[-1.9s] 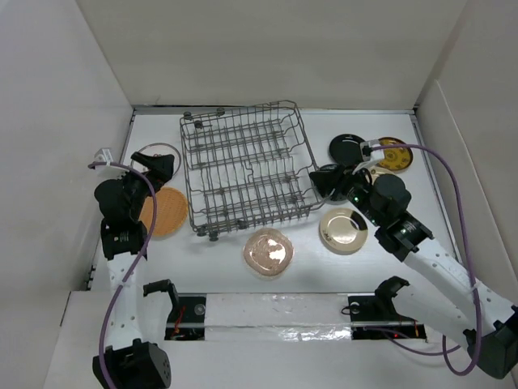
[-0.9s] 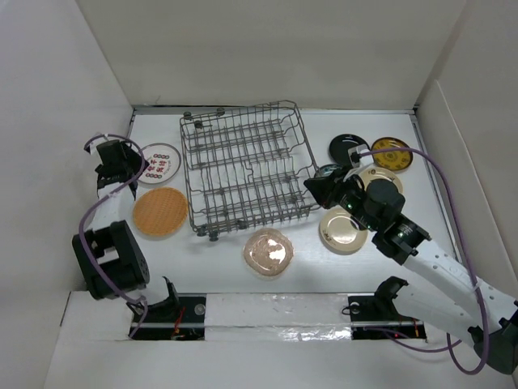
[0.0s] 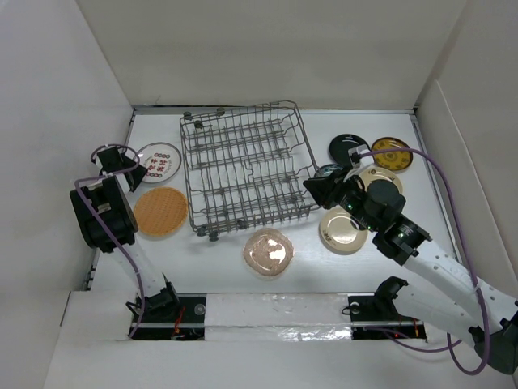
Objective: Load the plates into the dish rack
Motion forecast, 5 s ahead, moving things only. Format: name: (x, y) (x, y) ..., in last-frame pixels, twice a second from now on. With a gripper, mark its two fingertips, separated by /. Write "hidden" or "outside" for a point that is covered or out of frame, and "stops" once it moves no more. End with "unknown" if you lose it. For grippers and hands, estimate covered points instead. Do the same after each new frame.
white plate with red characters: (159, 162) (161, 160) (145, 143) (169, 109) (220, 147) (241, 179) (248, 177) (252, 157) (238, 153) (223, 154) (218, 157)
robot's left gripper: (139, 179)/(145, 171) (142, 176)/(143, 173) (121, 151)/(122, 149) (128, 116)/(130, 114) (194, 149)/(195, 148) (210, 174)/(211, 174) (219, 181)/(224, 180) (207, 157)/(217, 156) (179, 155)/(202, 157) (182, 170)/(207, 172) (169, 171)/(195, 170)
robot's right gripper: (304, 180)/(306, 179) (304, 180)/(307, 179) (302, 181)/(305, 179) (291, 183)/(307, 178) (279, 176)/(298, 168) (256, 174)/(272, 169) (254, 163)/(254, 163) (279, 140)/(279, 140) (238, 133)/(238, 133) (231, 137)/(231, 137) (224, 141)/(224, 141)

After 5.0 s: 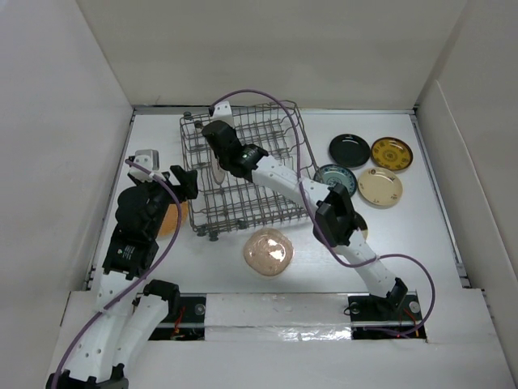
orange woven plate: (160, 211) (160, 211) (160, 211) (160, 211) (160, 211) (160, 211) (160, 211) (160, 207) (159, 203) (144, 161) (191, 139)
robot's left gripper: (169, 171)/(195, 170) (170, 172)/(196, 170) (172, 171)/(189, 169) (176, 168)/(178, 168) (179, 187)/(185, 184) (148, 228)/(161, 204) (166, 248)/(173, 224) (161, 231)/(160, 217) (157, 219)/(157, 217) (125, 186)/(126, 183) (171, 144)/(173, 143)
robot's right gripper: (224, 141)/(224, 141) (220, 148)/(220, 148) (206, 164)/(219, 160) (228, 136)/(249, 133) (280, 177)/(280, 177) (310, 168)/(311, 168) (309, 171)/(310, 171) (308, 172)/(309, 172) (307, 173)/(308, 173) (303, 174)/(310, 173) (288, 176)/(305, 169)

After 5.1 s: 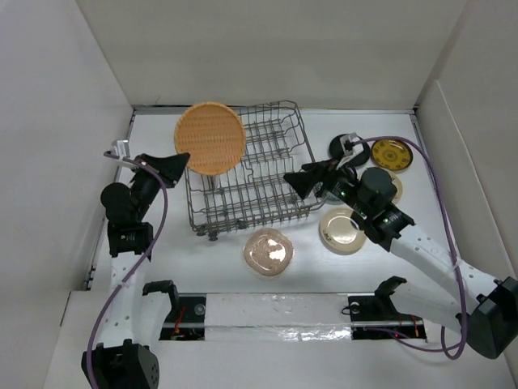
orange woven plate: (210, 139) (255, 184) (258, 194) (292, 177) (301, 169) (304, 169) (304, 169) (303, 166) (288, 158) (247, 155) (231, 162)
robot's left gripper: (186, 153)/(187, 152) (226, 180)/(227, 181) (215, 170)/(233, 179) (179, 164)/(207, 163) (185, 166)/(213, 167) (188, 168)/(215, 169) stops
robot's right gripper: (284, 175)/(299, 167) (260, 172)/(270, 161) (254, 173)/(258, 168) (255, 127)/(255, 127) (275, 141)/(276, 141) (314, 156)/(330, 159) (317, 164)/(328, 166) (319, 160)/(319, 160) (304, 148)/(304, 148) (254, 147)/(254, 147) (236, 152)/(237, 152)

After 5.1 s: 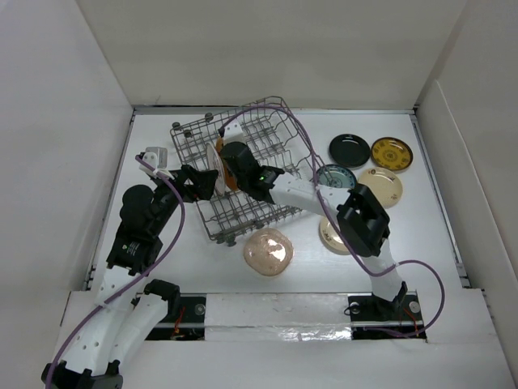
translucent pink plate: (268, 252) (268, 252) (268, 252) (268, 252) (268, 252) (265, 252) (279, 224) (291, 154) (294, 135) (290, 138) (288, 143)
robot's left gripper: (190, 169)/(217, 170) (190, 169)/(217, 170) (190, 169)/(217, 170) (204, 170)/(206, 170) (207, 172)/(210, 172) (207, 172)/(211, 173) (207, 172)/(212, 173) (207, 175)/(212, 176) (214, 179)/(219, 181) stops
robot's right gripper: (235, 154)/(235, 154) (227, 158)/(232, 157) (238, 159)/(255, 155) (289, 214)/(289, 214) (284, 246)/(296, 242) (284, 244)/(284, 244) (292, 203)/(292, 203) (314, 131)/(314, 131) (310, 124)/(310, 124) (302, 127)/(302, 127) (295, 138)/(295, 138)

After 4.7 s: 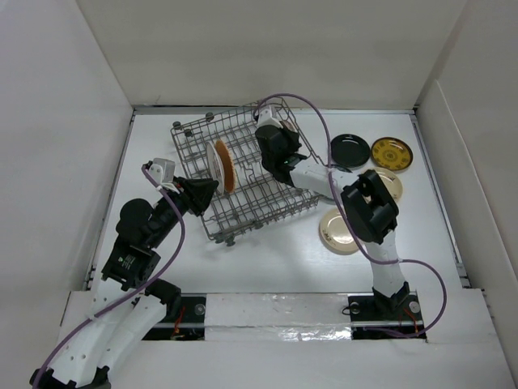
cream plate with black patch: (343, 231) (343, 231) (343, 231) (343, 231) (343, 231) (344, 230) (345, 230) (338, 214) (332, 210) (327, 192) (307, 156)
robot's right gripper: (297, 133)/(297, 133) (290, 140)/(297, 137) (314, 142)/(314, 142) (368, 208)/(378, 216) (358, 220)/(364, 227) (364, 216)/(372, 225) (362, 223)/(369, 231) (359, 222)/(360, 222) (354, 223)/(354, 223) (358, 193)/(358, 193) (322, 135)/(322, 135)

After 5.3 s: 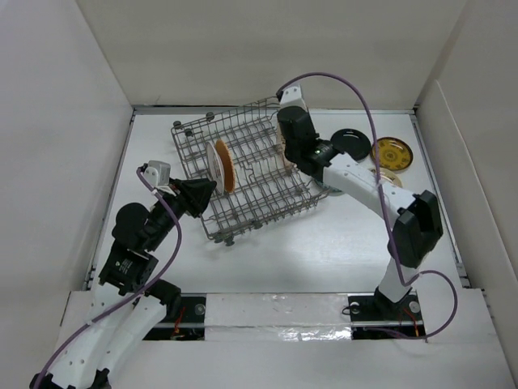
cream plate with black patch: (290, 136) hidden (280, 146) (280, 149) (281, 149) (281, 149) (281, 149) (281, 149) (281, 149) (281, 149) hidden
blue patterned plate: (333, 175) (333, 175) (333, 175) (333, 175) (333, 175) (333, 175) (333, 174) (333, 169) (342, 154) (313, 130) hidden
robot's left gripper: (210, 179)/(216, 180) (211, 178)/(217, 180) (212, 178)/(218, 180) (213, 178)/(220, 180) (215, 178)/(224, 181) (217, 178)/(226, 180) stops
robot's right gripper: (304, 121)/(304, 121) (291, 128)/(291, 128) (288, 137)/(288, 137) (280, 146)/(288, 143) (310, 141)/(310, 141) (354, 186)/(362, 194) (342, 187)/(347, 193) (345, 186)/(345, 186) (365, 170)/(365, 170) (350, 139)/(350, 139) (294, 140)/(294, 140)

